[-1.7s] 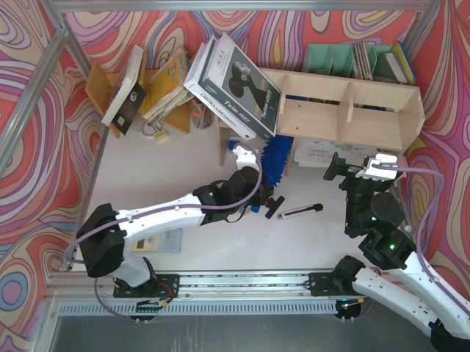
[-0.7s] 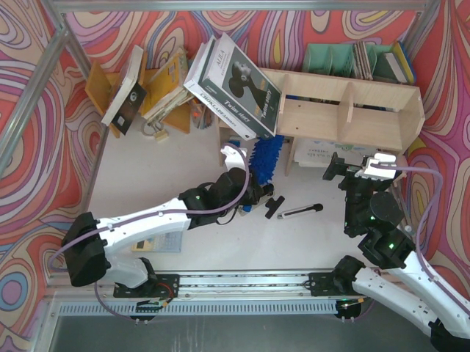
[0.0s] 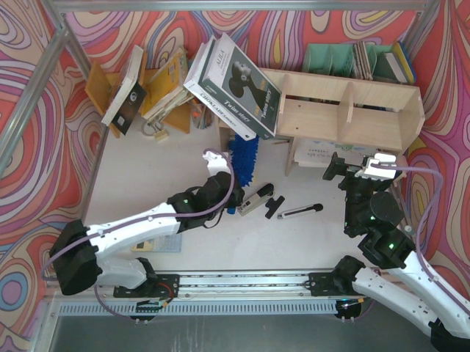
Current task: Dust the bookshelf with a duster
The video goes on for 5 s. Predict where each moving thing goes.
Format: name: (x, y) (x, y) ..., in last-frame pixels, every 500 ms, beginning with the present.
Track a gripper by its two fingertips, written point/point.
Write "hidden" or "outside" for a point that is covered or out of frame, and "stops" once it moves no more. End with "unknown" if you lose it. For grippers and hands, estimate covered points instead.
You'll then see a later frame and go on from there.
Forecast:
blue fluffy duster: (245, 146) (230, 153) (214, 161) (212, 176) (214, 195) (240, 201) (270, 189) (272, 124) (191, 81) (119, 79) (149, 77)
robot's left gripper: (237, 191)/(244, 191) (213, 190)/(220, 190) (197, 201)/(203, 201) (190, 217)/(197, 217) (185, 238)/(191, 240) (197, 241)/(202, 246) (219, 235)/(225, 242) (220, 197)/(228, 204) (177, 144)/(188, 147) (112, 157)/(122, 158) (129, 167)/(139, 168)
robot's right gripper: (337, 153)/(371, 158) (336, 153)/(371, 158) (335, 153)/(369, 158) (337, 154)/(371, 159) (339, 154)/(374, 160) (339, 154)/(373, 160) (339, 153)/(373, 160) (355, 144)/(390, 153) (341, 146)/(377, 150) (341, 146)/(377, 152) (333, 146)/(369, 150)

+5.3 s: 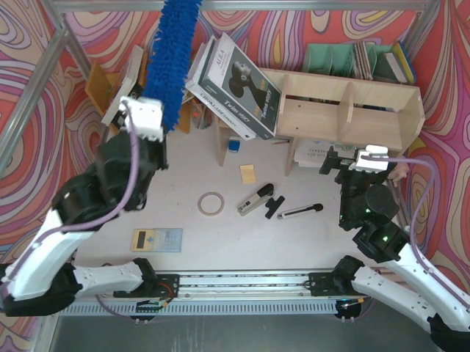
blue fluffy duster: (169, 65) (154, 74) (162, 107) (187, 133) (196, 142) (194, 137) (193, 136) (200, 152) (206, 164) (201, 148) (200, 152)
robot's left gripper: (154, 134)/(164, 136) (133, 133)/(143, 134) (149, 160)/(157, 161) (171, 174)/(178, 176) (180, 194)/(187, 195) (187, 204)/(193, 204) (179, 177)/(186, 178) (184, 190)/(191, 190) (192, 211)/(199, 211) (186, 185)/(192, 186) (190, 197)/(197, 197)

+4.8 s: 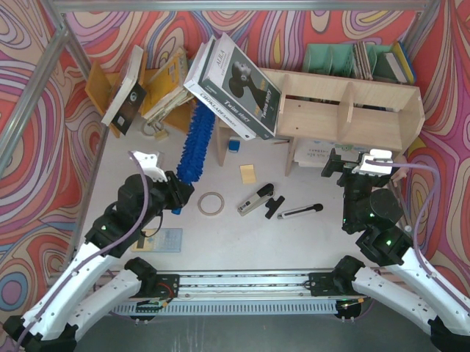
blue fluffy duster: (197, 143) (206, 170) (201, 147) (196, 137) (205, 167) (185, 143) (164, 118) (174, 101) (206, 94) (232, 95) (258, 105)
robot's left gripper: (187, 187)/(193, 187) (193, 215)/(199, 215) (192, 192)/(198, 191) (187, 183)/(193, 183) (192, 209)/(198, 208) (193, 206)/(199, 206) (170, 174)/(177, 174) (150, 170)/(158, 171) (185, 159)/(192, 163) (200, 157)/(206, 161) (218, 164)/(223, 168)

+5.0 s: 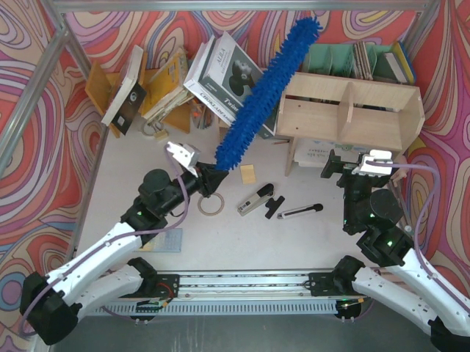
blue fluffy duster: (260, 106) (313, 129) (329, 140) (321, 144) (333, 155) (337, 168) (334, 167) (339, 176) (334, 191) (312, 209) (301, 221)
robot's left gripper: (223, 166)/(228, 170) (254, 185)/(258, 192) (265, 195)/(269, 201) (266, 195)/(271, 201) (274, 208)/(279, 215) (275, 216)/(279, 223) (273, 218)/(278, 225) (252, 196)/(273, 220) (171, 174)/(201, 181) (136, 179)/(167, 182) (143, 185)/(174, 188)
robot's right gripper: (334, 150)/(369, 154) (335, 150)/(370, 154) (342, 149)/(377, 155) (341, 142)/(368, 150) (300, 147)/(326, 155) (317, 147)/(335, 159) (328, 156)/(329, 157) (336, 163)/(337, 166) (340, 174)/(340, 177) (312, 200)/(312, 203) (305, 214)/(305, 217)

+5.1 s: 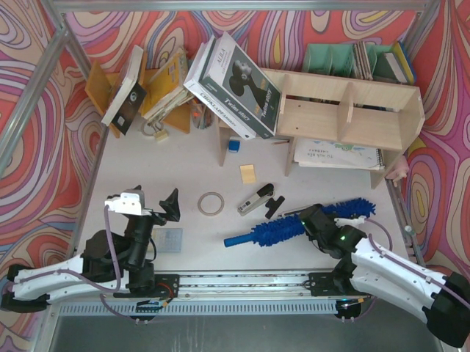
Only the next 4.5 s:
robot's left gripper: (144, 185)/(176, 188) (143, 183)/(175, 184) (140, 178)/(172, 174) (144, 173)/(173, 165) (131, 188)/(156, 179) (128, 186)/(152, 178) (130, 182)/(153, 175) stops
robot's right gripper: (305, 215)/(305, 218) (303, 212)/(304, 223) (306, 202)/(309, 226) (311, 192)/(323, 214) (302, 179)/(328, 186) (312, 178)/(337, 184) (313, 174)/(338, 178) (312, 171)/(336, 173) (307, 168)/(331, 169) (307, 168)/(331, 169)

